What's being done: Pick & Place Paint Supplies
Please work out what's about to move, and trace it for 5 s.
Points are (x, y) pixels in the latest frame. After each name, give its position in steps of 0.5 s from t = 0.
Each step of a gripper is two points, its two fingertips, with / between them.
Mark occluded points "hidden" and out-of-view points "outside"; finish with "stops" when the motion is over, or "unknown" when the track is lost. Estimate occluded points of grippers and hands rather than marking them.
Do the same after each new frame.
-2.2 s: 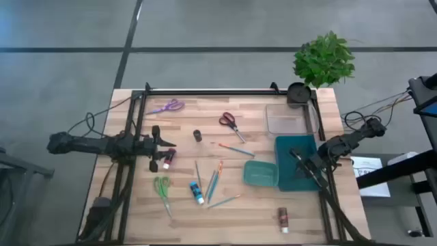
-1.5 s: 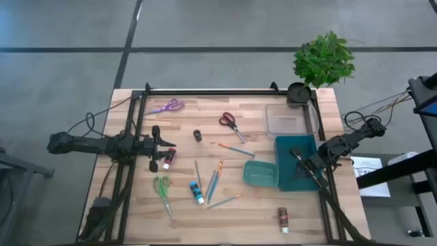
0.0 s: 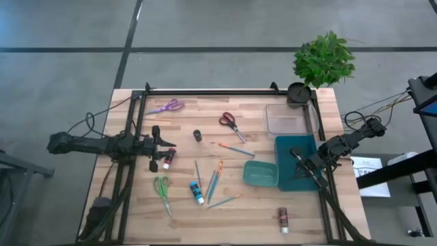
robot's left gripper: (177, 147)/(176, 152) (177, 147)/(176, 152) (177, 147)/(176, 152) (177, 147)/(176, 152) (177, 146)/(176, 151) (177, 149)/(176, 152) (176, 146)/(176, 150) (160, 133)/(160, 139) (152, 127)/(153, 134) (156, 129)/(158, 136) (158, 108)/(166, 122)
robot's right gripper: (290, 180)/(290, 180) (290, 180)/(290, 180) (290, 180)/(290, 180) (290, 180)/(290, 180) (288, 173)/(287, 172) (288, 169)/(288, 169) (298, 156)/(298, 156) (301, 149)/(301, 149) (304, 156)/(304, 156) (281, 146)/(281, 138) (274, 141)/(278, 124)

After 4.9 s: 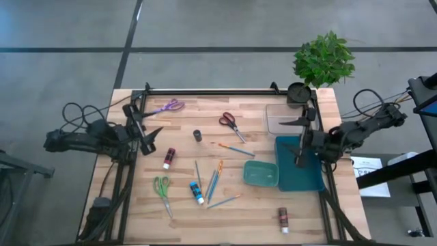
robot's left gripper: (158, 113)/(164, 128) (135, 72)/(151, 79) (138, 31)/(156, 40) (167, 49)/(178, 58) (167, 84)/(173, 94) (169, 101)/(174, 111) (175, 104)/(178, 110) (176, 106)/(180, 111) (176, 106)/(180, 111) (177, 110)/(180, 115) (177, 111)/(179, 115)

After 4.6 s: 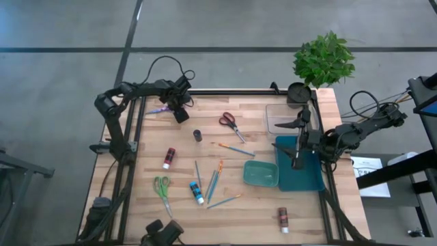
purple scissors: (167, 107) (167, 109) (168, 109) (176, 97) (194, 90) (220, 97) (235, 97) (240, 101) (243, 105) stops
robot's left gripper: (177, 110)/(180, 116) (177, 112)/(179, 114) (178, 111)/(179, 111) (184, 98)/(185, 98) (201, 93)/(201, 94) (224, 102)/(224, 103) (239, 100)/(239, 100) (245, 112)/(246, 113) (245, 110)/(245, 111) (245, 113)/(245, 114) (245, 114)/(246, 115)
robot's right gripper: (271, 144)/(274, 126) (271, 144)/(274, 126) (271, 144)/(274, 127) (271, 144)/(274, 127) (271, 144)/(274, 126) (262, 138)/(269, 123) (255, 129)/(264, 115) (247, 125)/(256, 111) (243, 123)/(252, 110) (240, 119)/(249, 106) (240, 117)/(250, 104)

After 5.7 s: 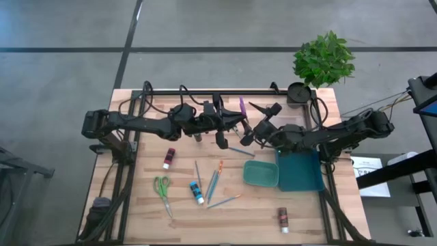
purple scissors: (244, 109) (244, 110) (253, 110) (262, 110) (270, 109) (276, 111) (280, 113) (283, 115) (286, 116) stops
robot's left gripper: (246, 115)/(246, 116) (246, 115)/(246, 116) (246, 115)/(247, 121) (244, 120)/(245, 131) (226, 129)/(226, 140) (223, 130)/(223, 142) (218, 136)/(217, 146) (215, 136)/(213, 147) (204, 135)/(202, 146) (198, 134)/(196, 145) (198, 133)/(196, 145)
robot's right gripper: (238, 115)/(248, 103) (241, 112)/(244, 107) (242, 110)/(243, 109) (250, 106)/(251, 106) (269, 106)/(270, 106) (280, 111)/(280, 110) (288, 116)/(288, 116) (292, 117)/(292, 116) (294, 117)/(294, 116) (293, 117)/(293, 116) (293, 122)/(293, 121)

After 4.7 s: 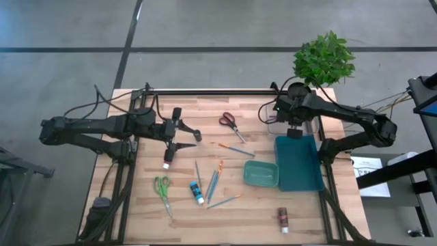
purple scissors: (287, 117) (287, 120) (287, 122) (285, 124) stops
robot's left gripper: (198, 134)/(196, 145) (199, 133)/(197, 145) (199, 133)/(197, 145) (199, 133)/(197, 145) (199, 134)/(197, 146) (199, 135)/(197, 147) (199, 128)/(199, 140) (197, 123)/(198, 134) (194, 121)/(195, 132) stops
robot's right gripper: (293, 119)/(293, 119) (291, 122)/(292, 121) (291, 122)/(291, 121) (290, 122)/(291, 118) (289, 117)/(291, 111) (281, 114)/(283, 107) (257, 124)/(259, 118) (241, 125)/(244, 119) (232, 124)/(236, 118) (231, 124)/(235, 119) (236, 133)/(240, 128)

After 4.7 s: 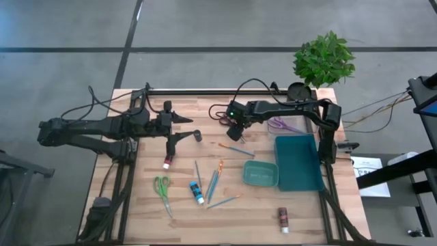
robot's right gripper: (235, 127)/(239, 123) (239, 136)/(242, 131) (241, 139)/(244, 134) (243, 138)/(244, 137) (243, 137)/(243, 137) (244, 139)/(244, 139) (243, 142)/(243, 142) (242, 143)/(242, 142) (242, 143)/(242, 143) (241, 140)/(241, 140) (245, 131)/(245, 131)

